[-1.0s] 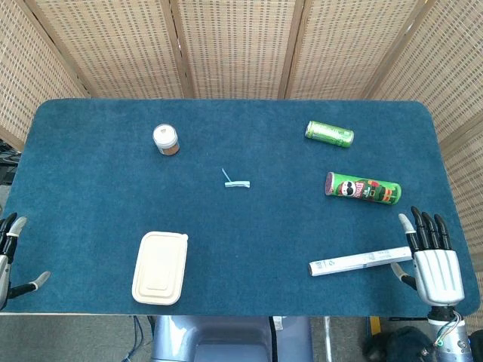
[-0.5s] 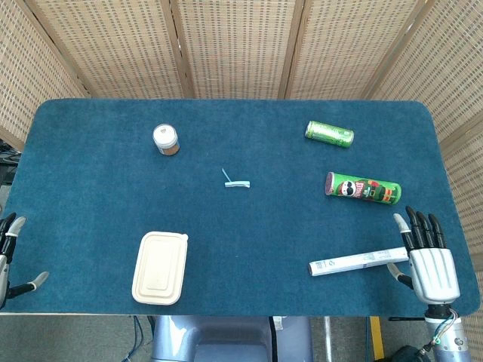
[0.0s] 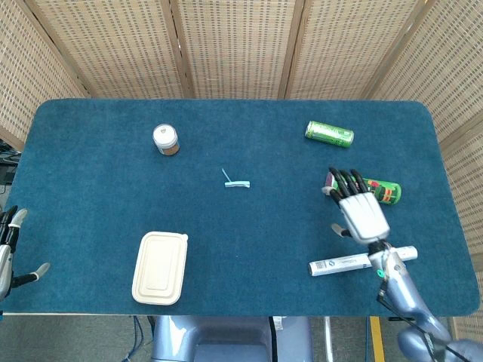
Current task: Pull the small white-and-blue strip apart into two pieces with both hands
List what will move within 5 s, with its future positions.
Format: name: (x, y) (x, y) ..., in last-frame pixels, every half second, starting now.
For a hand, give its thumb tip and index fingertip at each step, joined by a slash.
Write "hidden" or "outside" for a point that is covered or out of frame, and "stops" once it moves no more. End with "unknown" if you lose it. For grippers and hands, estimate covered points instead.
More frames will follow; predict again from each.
white-and-blue strip pad: (237, 184) (237, 184) (237, 184) (238, 186) (231, 179) (232, 182) (229, 192) (229, 195) stops
thin light-blue paper strip: (226, 175) (226, 175) (226, 175) (229, 178) (220, 171) (219, 176) (217, 186) (217, 189) stops
left robot hand: (48, 265)/(25, 210) (38, 256)/(12, 203) (37, 252)/(10, 200) (36, 251)/(9, 199) (43, 248)/(19, 197) (87, 201)/(91, 165) (148, 183)/(161, 152) (180, 195)/(194, 166) (190, 193)/(199, 171) (203, 192)/(210, 175) (214, 190)/(218, 179)
right robot hand: (334, 225)/(324, 189) (265, 195)/(256, 167) (243, 195)/(236, 175) (241, 192)/(235, 179) (235, 184)/(229, 174) (235, 185)/(228, 175) (232, 194)/(225, 183) (232, 196)/(224, 186) (233, 197)/(226, 187) stops

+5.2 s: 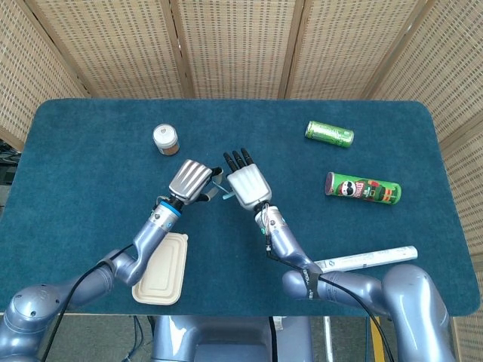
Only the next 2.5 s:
white-and-blue strip pad: (234, 193) (237, 191) (244, 186) (260, 185) (263, 189) (259, 192)
thin light-blue paper strip: (220, 187) (218, 186) (213, 183) (163, 178) (138, 189) (137, 189)
left robot hand: (217, 189)/(220, 180) (216, 188)/(217, 182) (207, 185)/(208, 179) (159, 179)/(163, 168) (128, 189)/(132, 152) (92, 201)/(86, 149)
right robot hand: (237, 195)/(230, 186) (240, 193)/(234, 184) (248, 188)/(241, 179) (263, 189)/(255, 173) (283, 196)/(270, 154) (316, 194)/(306, 146)

